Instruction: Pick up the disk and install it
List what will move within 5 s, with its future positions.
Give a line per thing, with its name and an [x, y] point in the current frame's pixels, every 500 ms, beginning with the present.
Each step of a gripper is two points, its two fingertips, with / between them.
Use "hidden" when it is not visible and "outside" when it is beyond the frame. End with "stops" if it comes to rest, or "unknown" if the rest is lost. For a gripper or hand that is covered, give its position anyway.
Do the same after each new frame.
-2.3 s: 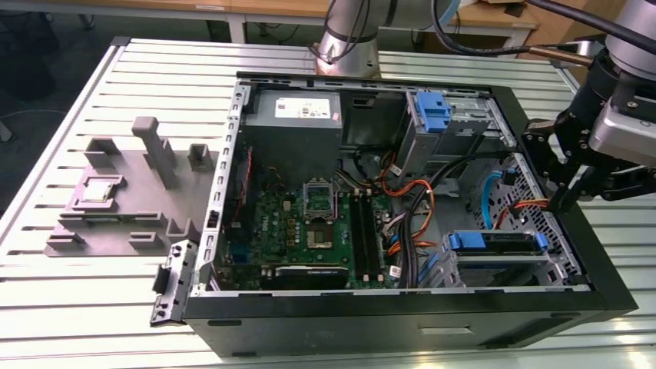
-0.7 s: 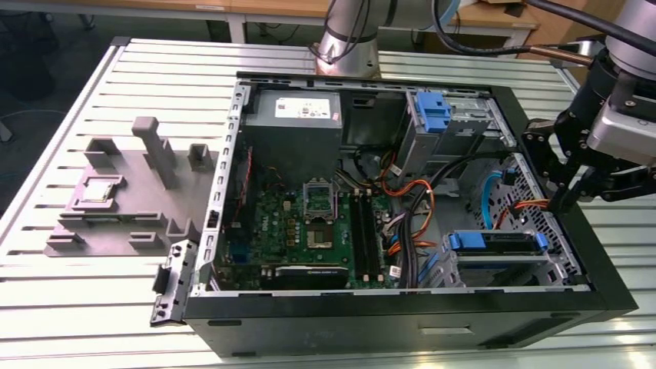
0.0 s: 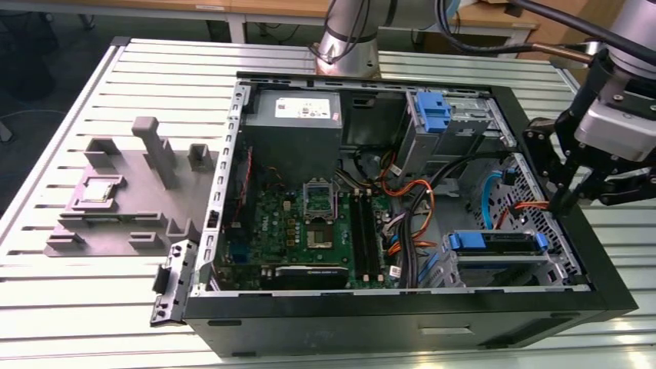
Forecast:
black power connector with orange wires: [554, 208] [552, 209] [550, 211] [547, 212] [545, 213] [542, 214] stops
gripper: [556, 207]/[563, 210] [556, 209]/[563, 212] [550, 209]/[557, 213] [547, 209]/[554, 213] [547, 211]/[553, 215] [546, 212]/[552, 217] stops

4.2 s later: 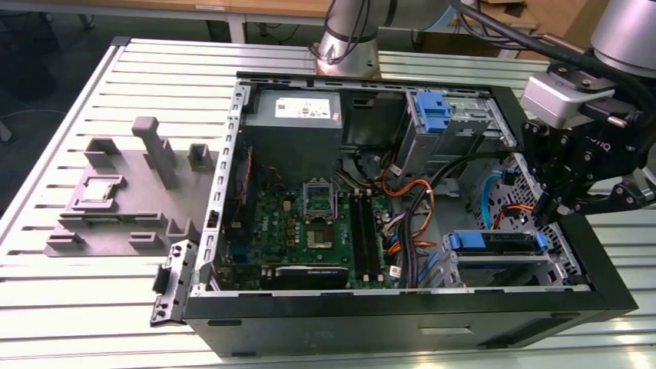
black power connector with orange wires: [538, 216] [538, 216] [538, 216] [537, 217] [536, 218] [533, 218] [530, 218] [527, 218] [524, 219] [521, 221] [519, 222]
gripper: [543, 215]/[548, 219] [543, 214]/[548, 219] [543, 214]/[548, 219] [543, 214]/[547, 219] [541, 216]/[546, 220] [540, 217]/[544, 221] [537, 215]/[541, 220] [535, 215]/[539, 220] [532, 216]/[535, 221] [528, 217]/[531, 222] [523, 218]/[526, 223]

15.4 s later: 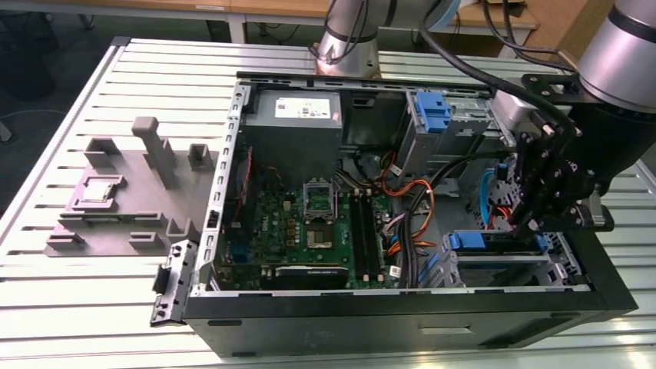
gripper: [519, 223]/[524, 234] [522, 228]/[522, 228] [522, 228]/[522, 228] [522, 228]/[522, 228] [521, 228]/[521, 228] [518, 228]/[518, 228] [517, 228]/[517, 228] [517, 228]/[517, 228] [525, 219]/[525, 219] [525, 215]/[525, 215] [518, 214]/[518, 214]

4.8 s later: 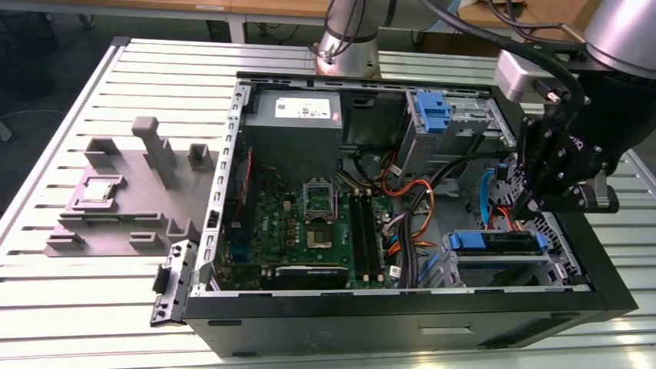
gripper: [521, 215]/[521, 215] [514, 214]/[514, 214] [514, 210]/[514, 210] [516, 203]/[516, 203] [513, 196]/[513, 196] [510, 191]/[510, 191] [508, 188]/[508, 188] [508, 186]/[508, 186] [506, 180]/[506, 180] [502, 170]/[502, 171] [499, 165]/[500, 165]

